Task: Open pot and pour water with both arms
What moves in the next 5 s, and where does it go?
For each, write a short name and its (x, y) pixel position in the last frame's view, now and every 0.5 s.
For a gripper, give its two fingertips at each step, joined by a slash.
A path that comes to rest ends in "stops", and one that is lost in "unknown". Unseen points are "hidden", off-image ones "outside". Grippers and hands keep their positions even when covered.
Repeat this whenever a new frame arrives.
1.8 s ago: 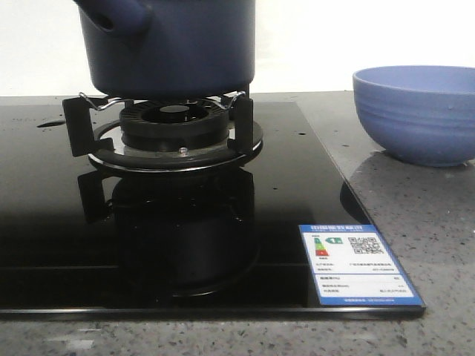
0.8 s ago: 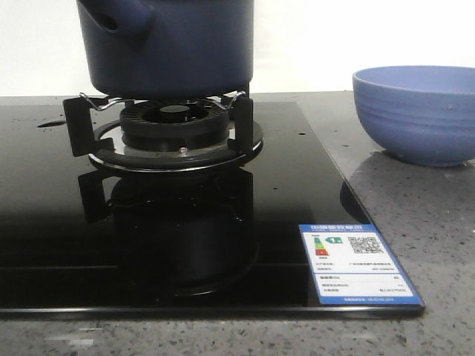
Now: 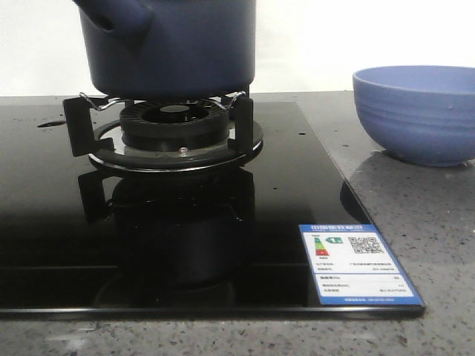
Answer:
right gripper: outside outside (448, 50)/(474, 52) (454, 40)/(474, 57) (461, 30)/(474, 61) outside outside outside outside outside outside

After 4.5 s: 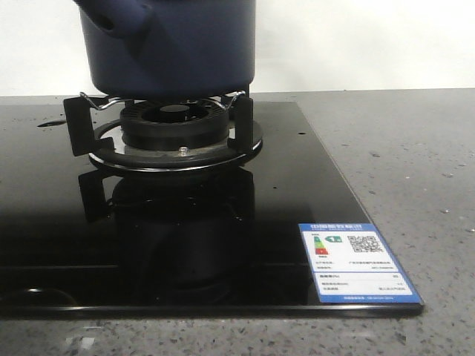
light blue bowl: hidden hidden hidden hidden hidden hidden (438, 4) (441, 63) (443, 111) (442, 116) (442, 116)

